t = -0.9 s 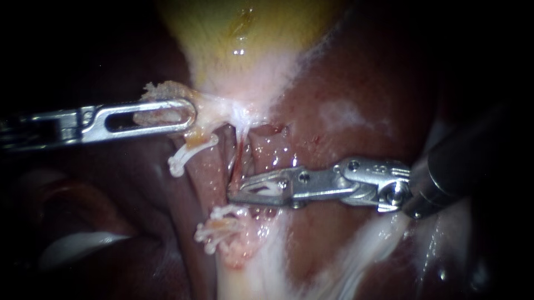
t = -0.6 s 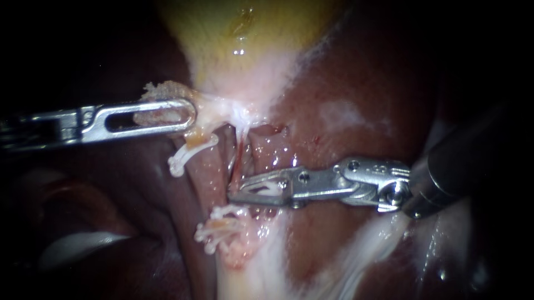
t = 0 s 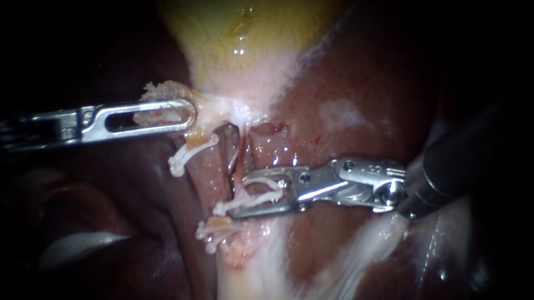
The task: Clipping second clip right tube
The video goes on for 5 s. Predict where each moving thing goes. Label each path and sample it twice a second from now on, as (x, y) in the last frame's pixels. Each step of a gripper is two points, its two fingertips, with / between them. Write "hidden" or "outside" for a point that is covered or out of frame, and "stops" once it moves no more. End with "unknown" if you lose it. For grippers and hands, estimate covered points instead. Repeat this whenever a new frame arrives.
white surgical clip: (256, 193) (254, 194) (249, 195) (242, 196) (236, 196) (232, 195) (230, 193) (229, 189) (228, 189) (224, 191) (221, 194)
thin red tube: (240, 164) (239, 164) (236, 165) (232, 166) (227, 166) (223, 166) stops
right gripper: (234, 177)/(229, 214) (232, 177)/(227, 217) (227, 176)/(222, 219) (220, 176)/(215, 220) (213, 176)/(209, 220) (209, 175)/(204, 219) (207, 173)/(202, 216) (205, 172)/(200, 212) (204, 171)/(199, 211) (199, 173)/(196, 215) (194, 176)/(194, 219)

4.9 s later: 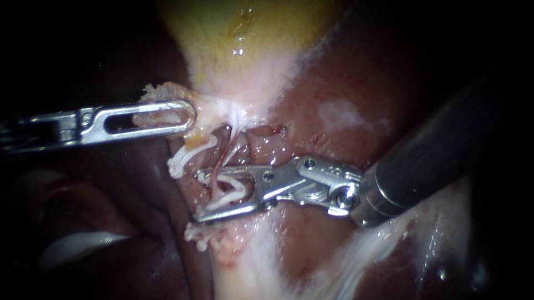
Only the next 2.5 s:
white surgical clip: (221, 192) (220, 201) (221, 207) (221, 211) (223, 210) (227, 208)
thin red tube: (220, 164) (224, 167) (228, 168) (229, 168) (231, 168) (234, 168)
right gripper: (194, 174)/(194, 217) (193, 182)/(196, 227) (191, 190)/(196, 236) (190, 195)/(196, 241) (192, 198)/(197, 233) (195, 203)/(198, 222)

